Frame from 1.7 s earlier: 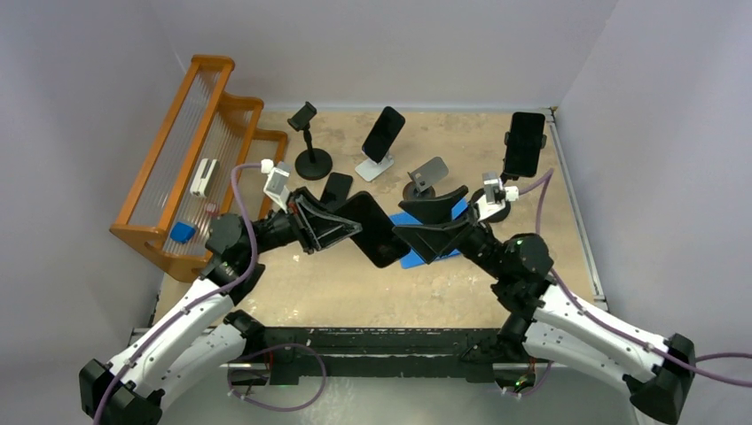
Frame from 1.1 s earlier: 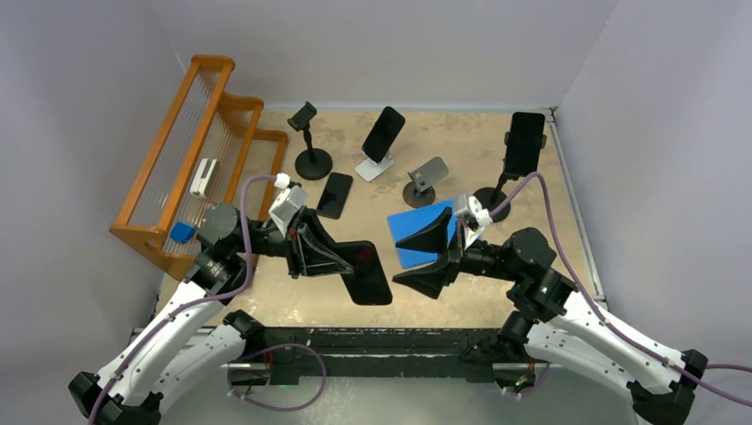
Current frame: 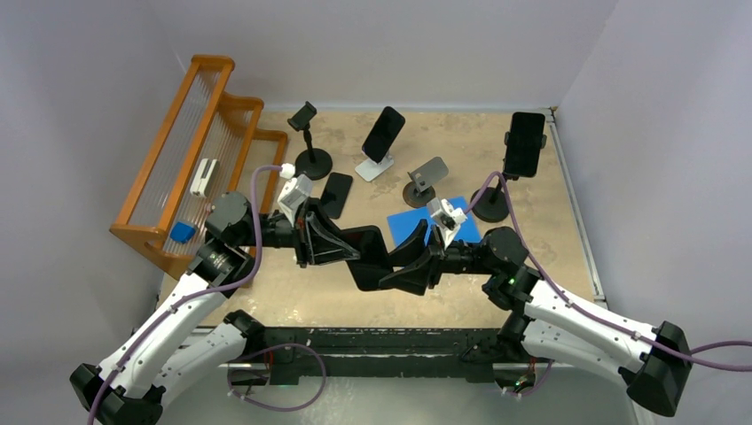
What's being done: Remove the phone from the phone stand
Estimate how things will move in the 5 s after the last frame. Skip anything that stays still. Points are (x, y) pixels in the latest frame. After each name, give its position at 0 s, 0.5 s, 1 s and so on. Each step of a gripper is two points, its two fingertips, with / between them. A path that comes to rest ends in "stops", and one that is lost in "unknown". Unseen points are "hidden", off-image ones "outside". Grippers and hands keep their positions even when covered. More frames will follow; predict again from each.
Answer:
large black phone: (368, 258) (370, 257) (372, 256) (381, 241) (375, 235) (356, 219) (356, 201) (358, 199) stops
robot's left gripper: (361, 247)/(360, 252) (362, 245)/(362, 249) (362, 236)/(362, 249) (329, 192)/(351, 219) (316, 198)/(342, 220) stops
robot's right gripper: (379, 281)/(376, 264) (375, 270)/(375, 265) (379, 267)/(379, 265) (389, 242)/(390, 241) (378, 246)/(379, 245) (357, 227)/(358, 227) (355, 208)/(357, 209) (359, 205)/(361, 206) stops

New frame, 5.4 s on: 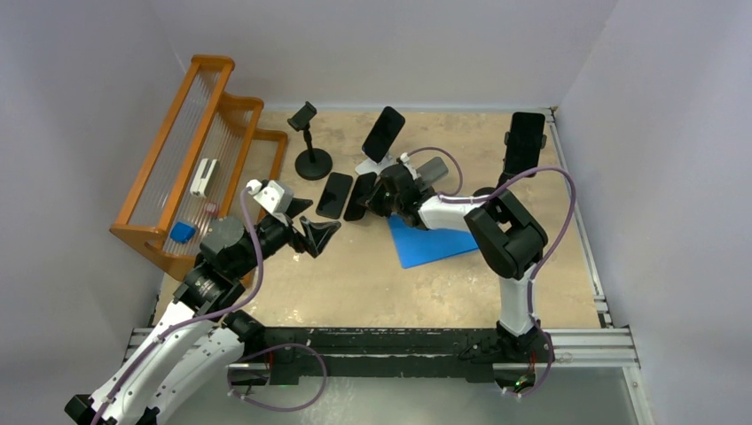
large black phone: (361, 197) (359, 197) (360, 198) (361, 199) (363, 201) (362, 201) (362, 201) (356, 201) (348, 203) stops

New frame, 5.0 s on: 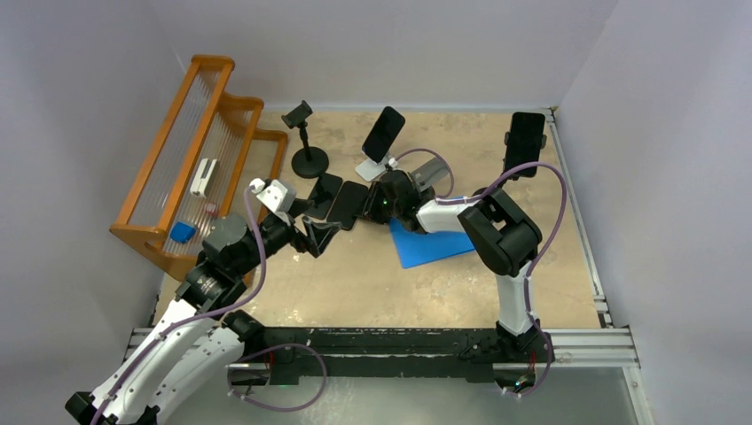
robot's left gripper: (316, 202)/(341, 223) (318, 203)/(343, 223) (326, 215)/(353, 224) (316, 214)/(327, 211) (305, 193)/(306, 192) (297, 199)/(299, 199) (304, 199)/(306, 198) (309, 207)/(311, 206) (314, 215)/(315, 214) (309, 204)/(311, 204) (309, 171)/(330, 171)
robot's right gripper: (355, 212)/(361, 215) (356, 200)/(367, 204) (384, 218)/(394, 217) (404, 217)/(413, 213) (412, 219)/(421, 215) (414, 221)/(423, 216) (414, 222)/(423, 218) (415, 222)/(424, 218) (415, 223)/(424, 219) (419, 215)/(429, 212) (424, 180)/(448, 181)

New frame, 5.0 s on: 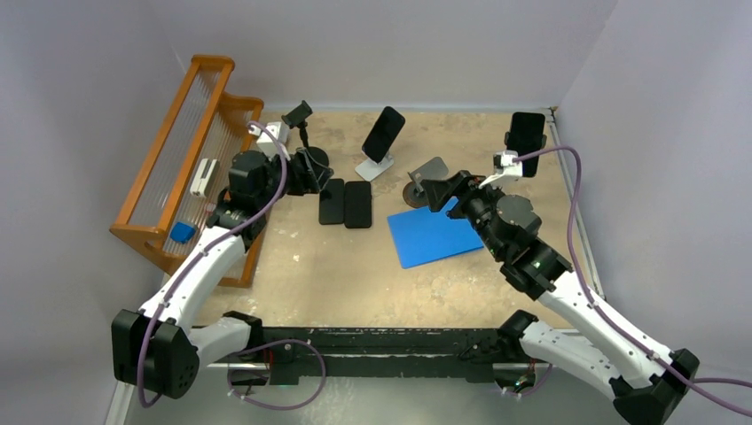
robot's left gripper: (310, 170)/(331, 171) (327, 184)/(348, 201) (323, 186)/(345, 206) (322, 187)/(345, 206) (324, 188)/(346, 206) stops
robot's right gripper: (424, 180)/(448, 181) (404, 160)/(426, 162) (370, 122)/(396, 126) (388, 109)/(411, 115) (388, 114)/(408, 120) (386, 115)/(405, 120) (386, 118)/(405, 123) (388, 115)/(404, 120) (392, 115)/(402, 118) stops

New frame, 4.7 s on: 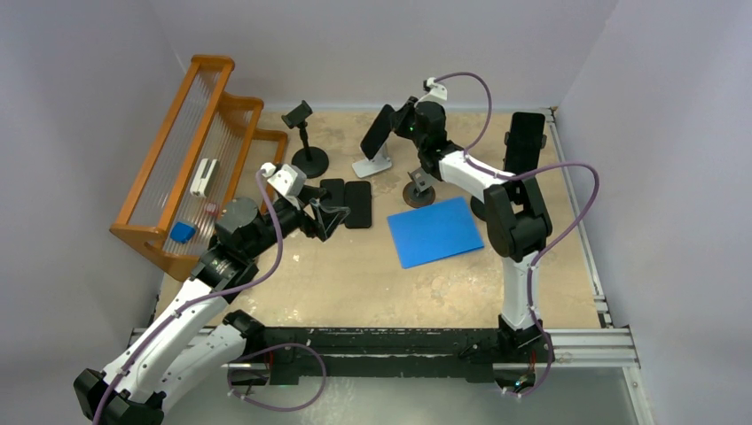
black phone: (378, 131) (381, 135) (382, 136) (385, 135) (385, 132) (383, 128) (375, 132) (382, 186) (392, 247) (395, 261) (397, 273)
robot's left gripper: (327, 190)/(349, 208) (327, 191)/(349, 209) (328, 191)/(349, 209) (328, 192)/(349, 210) (328, 192)/(350, 210) (327, 191)/(349, 209) (324, 189)/(345, 207) (314, 182)/(338, 202) (338, 195)/(355, 218) (354, 246)/(357, 271) (356, 266)/(354, 289)
robot's right gripper: (392, 116)/(396, 117) (395, 120)/(398, 121) (396, 121)/(399, 121) (398, 118)/(402, 119) (399, 120)/(402, 120) (398, 112)/(401, 112) (392, 114)/(395, 114) (398, 158)/(400, 158) (407, 225)/(409, 225) (408, 246)/(409, 245) (411, 252)/(411, 250)

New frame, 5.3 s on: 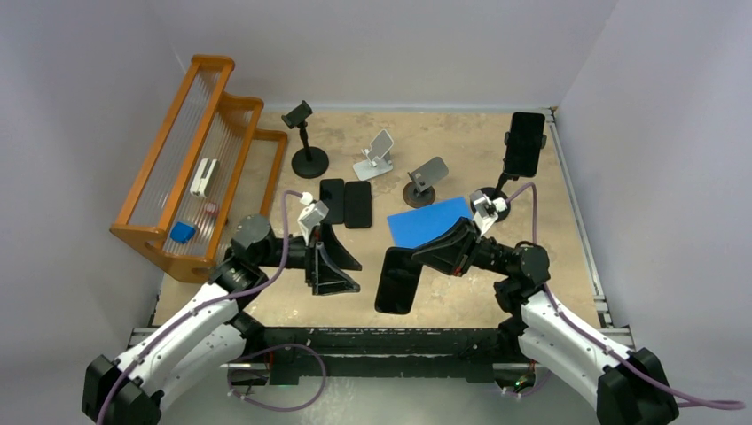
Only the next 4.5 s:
black phone: (398, 281) (396, 280) (393, 281) (392, 281) (391, 280) (390, 280) (389, 282) (362, 256) (332, 232) (307, 223)
robot's left gripper: (362, 267)/(360, 286) (366, 264)/(368, 276) (369, 275)/(369, 284) (375, 285)/(375, 293) (379, 291)/(379, 296) (382, 293)/(381, 296) (381, 294)/(381, 296) (374, 266)/(376, 268) (323, 241)/(327, 242) (305, 230)/(310, 229)
robot's right gripper: (412, 254)/(412, 251) (408, 249)/(408, 248) (404, 251)/(404, 251) (403, 250)/(403, 250) (403, 249)/(402, 249) (402, 250)/(401, 250) (403, 252)/(403, 249) (406, 231)/(417, 222) (406, 236)/(421, 231) (406, 237)/(421, 231)

